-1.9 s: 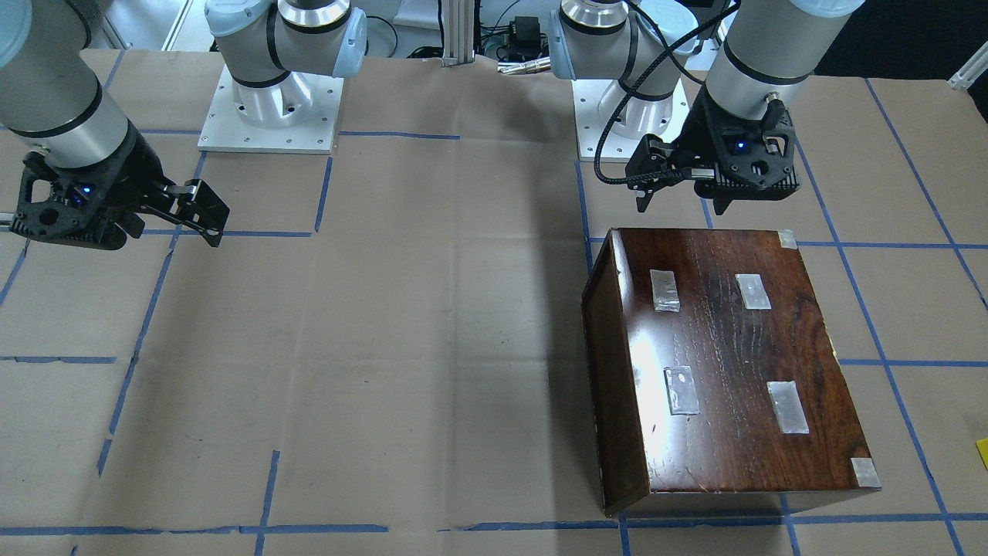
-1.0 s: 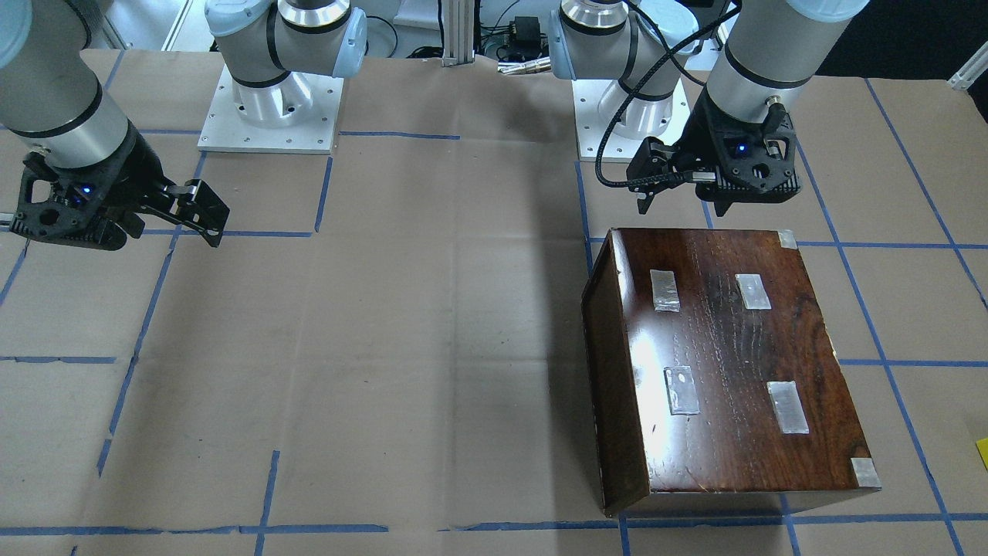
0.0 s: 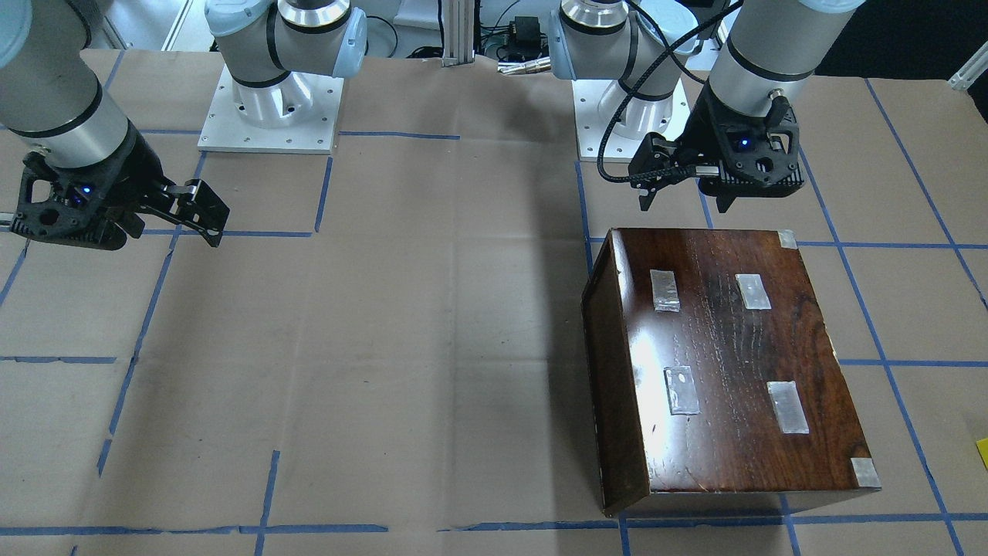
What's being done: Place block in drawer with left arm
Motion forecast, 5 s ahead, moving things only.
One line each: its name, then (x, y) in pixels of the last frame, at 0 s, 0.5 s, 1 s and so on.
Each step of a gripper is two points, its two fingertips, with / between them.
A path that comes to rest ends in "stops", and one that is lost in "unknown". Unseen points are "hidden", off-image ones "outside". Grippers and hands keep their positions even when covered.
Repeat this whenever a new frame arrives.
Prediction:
robot's left gripper: (716, 207)/(645, 205) (743, 218)/(674, 218) (838, 258)/(772, 255) (892, 294)/(836, 295) (890, 330)/(838, 324) (886, 348)/(837, 340) (880, 365)/(833, 356) (875, 370)/(829, 362) (868, 371)/(823, 363) stops

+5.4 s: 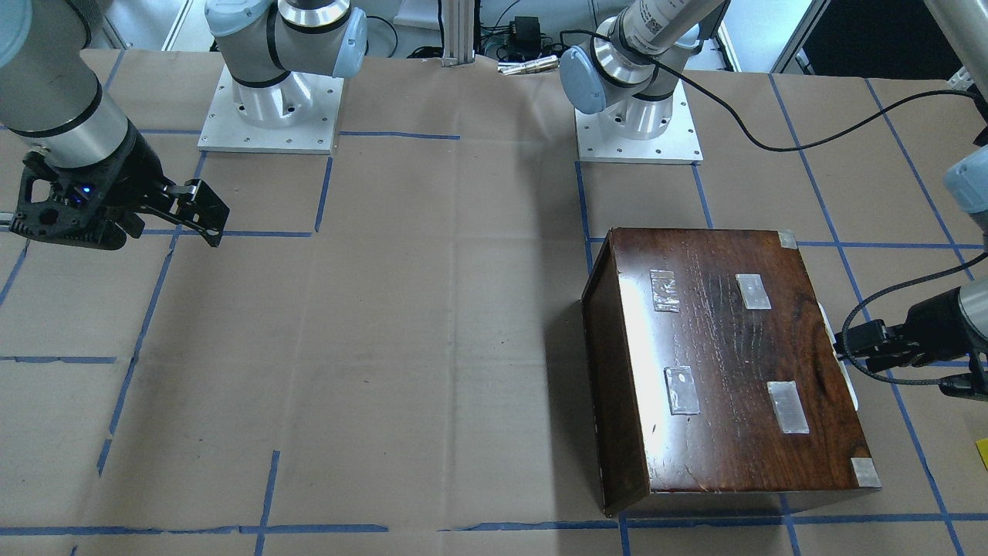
light wooden drawer: (756, 372) (778, 371) (799, 370) (819, 371) (829, 371) (839, 372) (849, 373) stops
robot's left gripper: (874, 362)/(829, 355) (905, 351)/(859, 347) (919, 344)/(876, 342) (936, 343)/(893, 341) (952, 347)/(907, 343) (963, 348)/(917, 343) (971, 345)/(925, 341) outside/(951, 346) outside outside outside

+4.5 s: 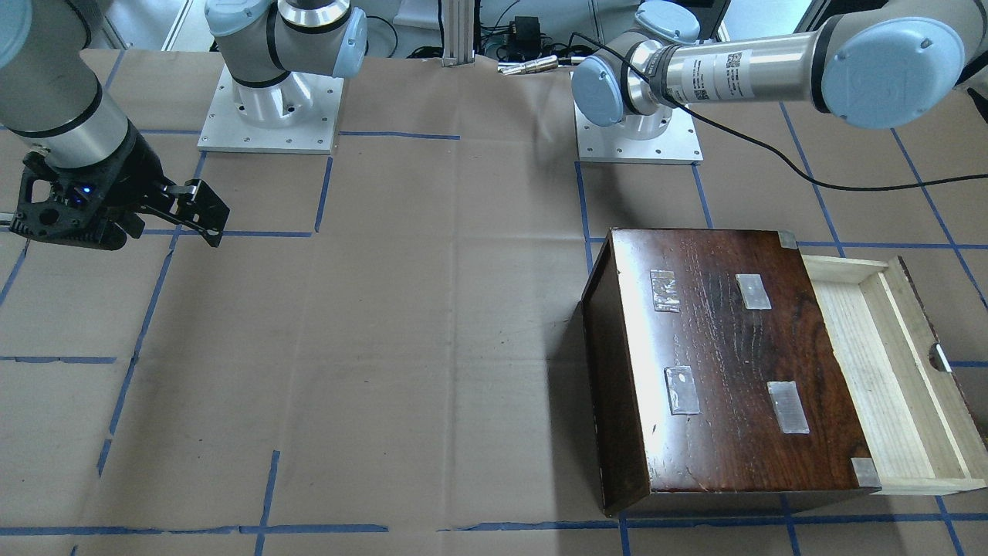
yellow block: hidden hidden hidden hidden hidden hidden hidden (982, 317) (919, 342) (889, 354) (875, 360)
robot's left gripper: outside outside outside/(975, 471) outside/(979, 461) outside/(979, 451) outside outside outside/(975, 304) (913, 337)/(880, 330) (880, 350)/(850, 343) (871, 353)/(841, 347)

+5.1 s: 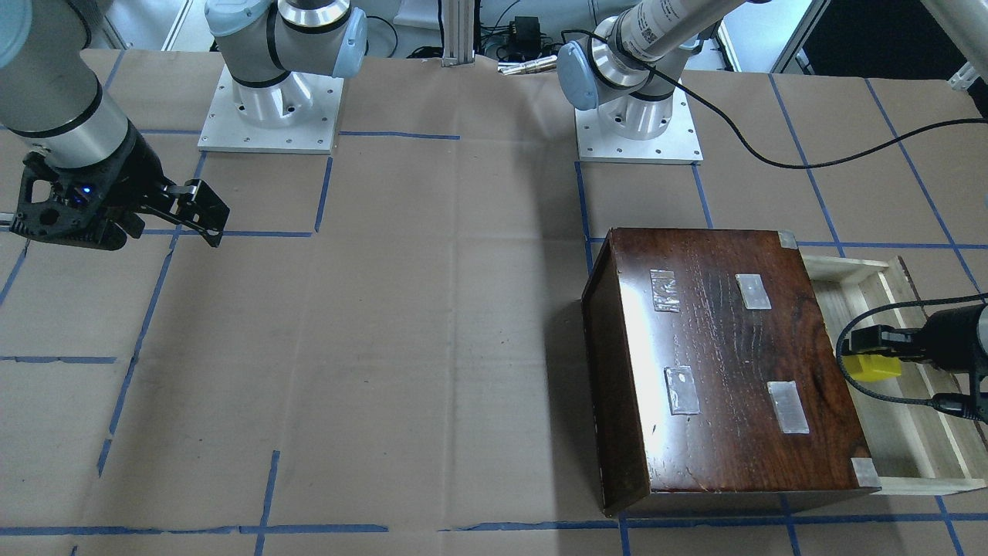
robot's left gripper: (869, 353)/(840, 348) (868, 354)/(837, 349) (895, 349)/(845, 343) (933, 309)/(869, 301) (829, 239)/(759, 239) (715, 198)/(644, 200) (684, 195)/(613, 194) (680, 221)/(610, 220) (681, 224)/(611, 224) (681, 227)/(612, 228) (688, 232)/(620, 235)

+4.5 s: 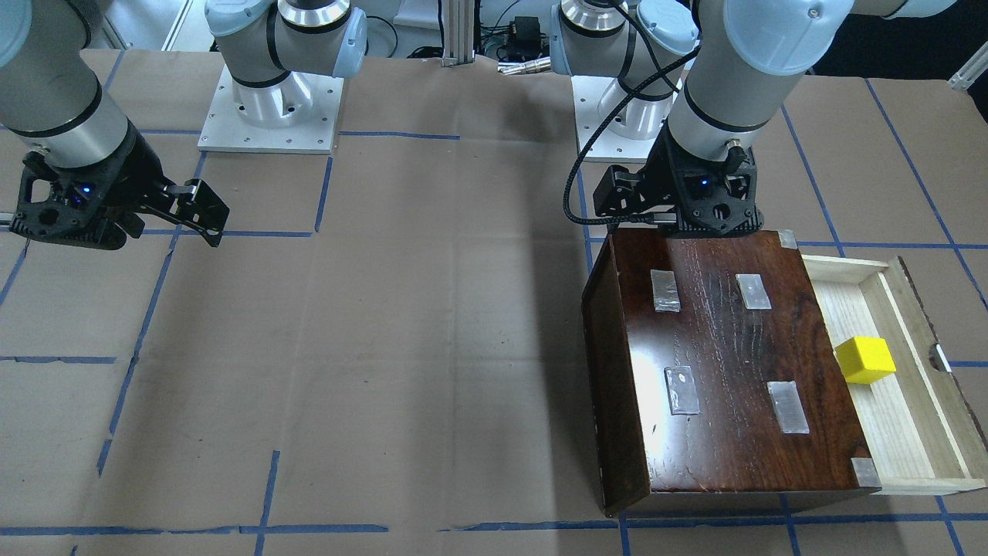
robot's left gripper: (681, 227)/(612, 228) (688, 232)/(620, 235) (690, 231)/(622, 236) (691, 232)/(623, 236) (691, 232)/(623, 237) (693, 233)/(625, 238) (698, 232)/(628, 236) (698, 234)/(629, 238) stops

